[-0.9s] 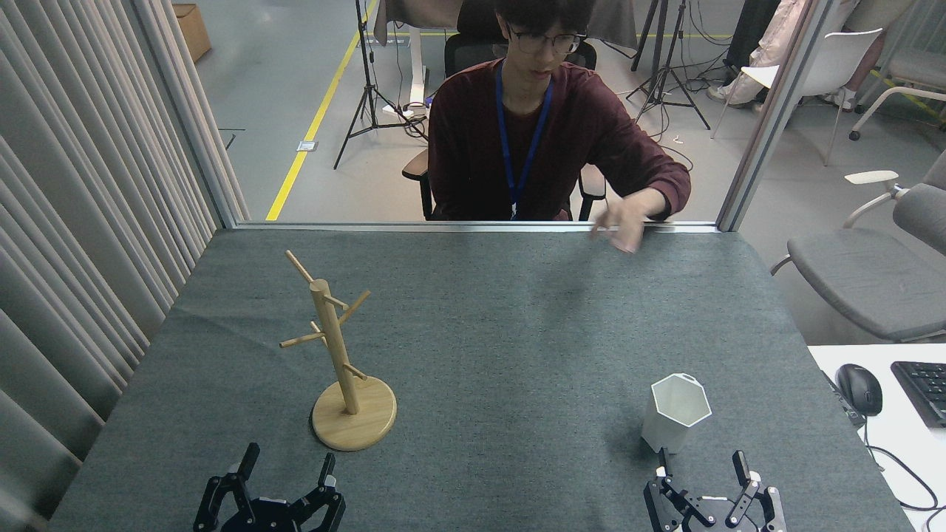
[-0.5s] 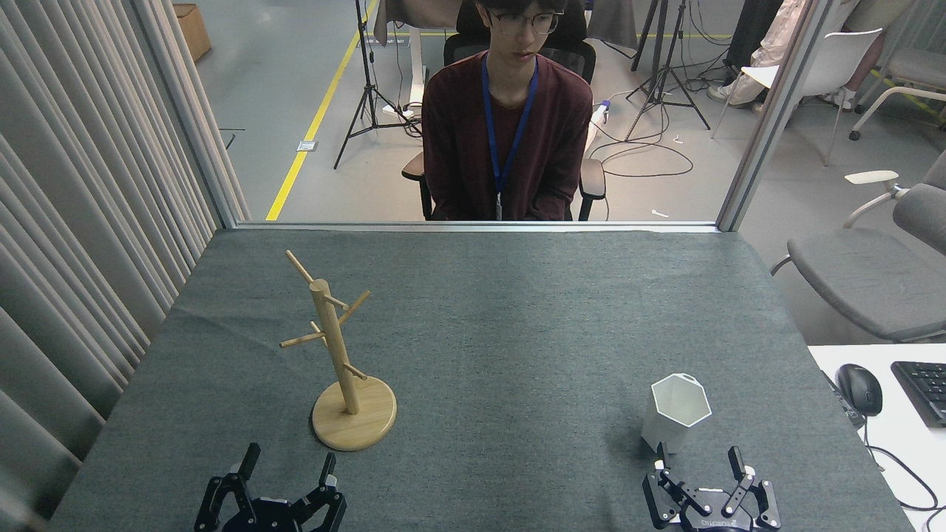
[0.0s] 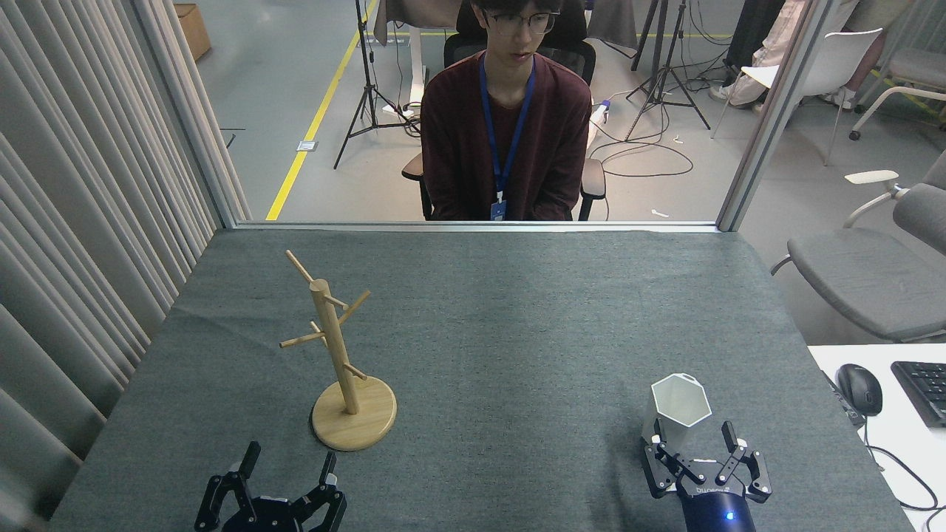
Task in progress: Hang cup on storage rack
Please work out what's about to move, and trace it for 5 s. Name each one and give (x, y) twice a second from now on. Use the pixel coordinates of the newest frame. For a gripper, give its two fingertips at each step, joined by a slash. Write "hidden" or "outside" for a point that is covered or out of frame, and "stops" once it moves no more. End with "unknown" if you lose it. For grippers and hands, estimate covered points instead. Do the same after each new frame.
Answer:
white hexagonal cup: (676, 412) (675, 411) (662, 400) (606, 365) (513, 397) (466, 432) (450, 445) (440, 441) (428, 441) (332, 410) (305, 385)
robot's left gripper: (262, 442)/(332, 450) (263, 441)/(333, 449) (262, 438)/(332, 446) (374, 464)/(435, 494) (428, 447)/(486, 484) (431, 439)/(489, 476) (441, 428)/(485, 457) (449, 423)/(474, 439) (446, 427)/(471, 443) (295, 391)/(325, 395) (242, 350)/(271, 356)
robot's right gripper: (720, 422)/(659, 422) (713, 407)/(653, 408) (688, 396)/(652, 397) (638, 343)/(599, 346) (525, 385)/(482, 399) (475, 421)/(432, 440) (461, 441)/(418, 462) (477, 444)/(407, 480) (595, 367)/(525, 366) (647, 415)/(580, 416) (645, 418)/(578, 420)

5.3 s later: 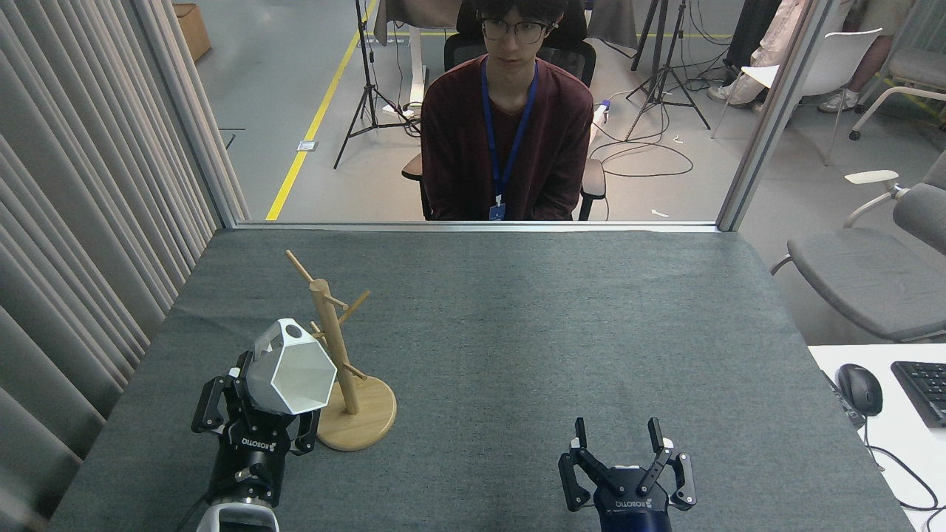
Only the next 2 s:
white hexagonal cup: (290, 369) (303, 365) (312, 371) stops
robot's left gripper: (265, 347)/(291, 356) (264, 347)/(321, 368) (240, 405)/(305, 418) (221, 431)/(292, 435) (256, 442)/(321, 451)
robot's right gripper: (648, 417)/(581, 419) (649, 417)/(582, 419) (649, 415)/(583, 418) (675, 436)/(608, 438) (682, 441)/(615, 443)

